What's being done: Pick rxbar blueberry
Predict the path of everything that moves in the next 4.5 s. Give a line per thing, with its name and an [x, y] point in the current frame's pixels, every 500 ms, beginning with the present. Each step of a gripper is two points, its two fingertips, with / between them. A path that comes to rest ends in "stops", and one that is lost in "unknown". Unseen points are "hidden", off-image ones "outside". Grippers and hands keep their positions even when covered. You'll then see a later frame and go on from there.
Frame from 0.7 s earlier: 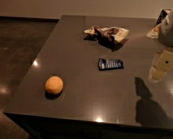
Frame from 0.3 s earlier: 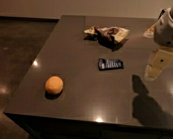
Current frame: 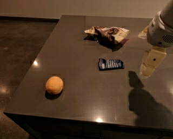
blue rxbar snack bar: [111, 64] [111, 64] [111, 64] [111, 64] [111, 64] [111, 64] [111, 65] [110, 63] [112, 59] [113, 50]
robot gripper: [143, 77]/[139, 36] [135, 76]/[132, 39] [128, 76]/[125, 43] [122, 77]/[119, 46] [116, 78]/[114, 49] [114, 76]/[111, 55] [113, 72]/[111, 59] [113, 68]/[112, 60] [114, 63]/[113, 58] [115, 51]/[115, 47]

